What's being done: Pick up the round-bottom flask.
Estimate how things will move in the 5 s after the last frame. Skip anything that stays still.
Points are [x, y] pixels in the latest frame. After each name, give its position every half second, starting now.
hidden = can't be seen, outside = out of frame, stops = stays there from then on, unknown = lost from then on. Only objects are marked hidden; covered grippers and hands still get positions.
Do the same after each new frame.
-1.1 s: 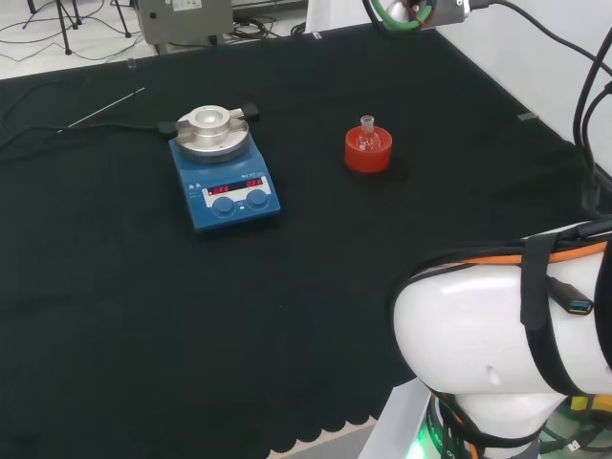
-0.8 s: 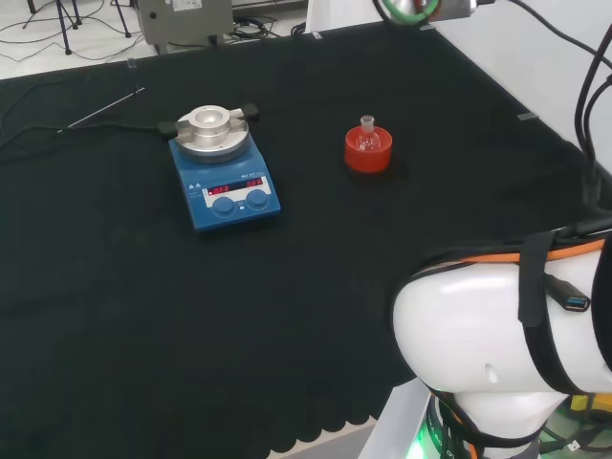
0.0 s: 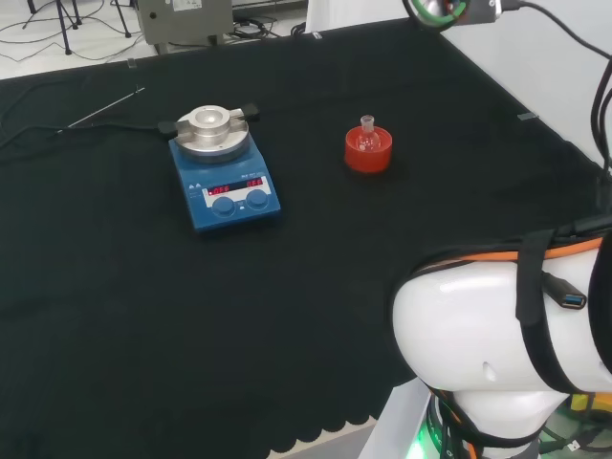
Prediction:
robot's hand: outside outside outside [352, 20] [359, 29] [360, 57] [361, 71] [365, 84] [368, 95] [370, 107] [373, 109]

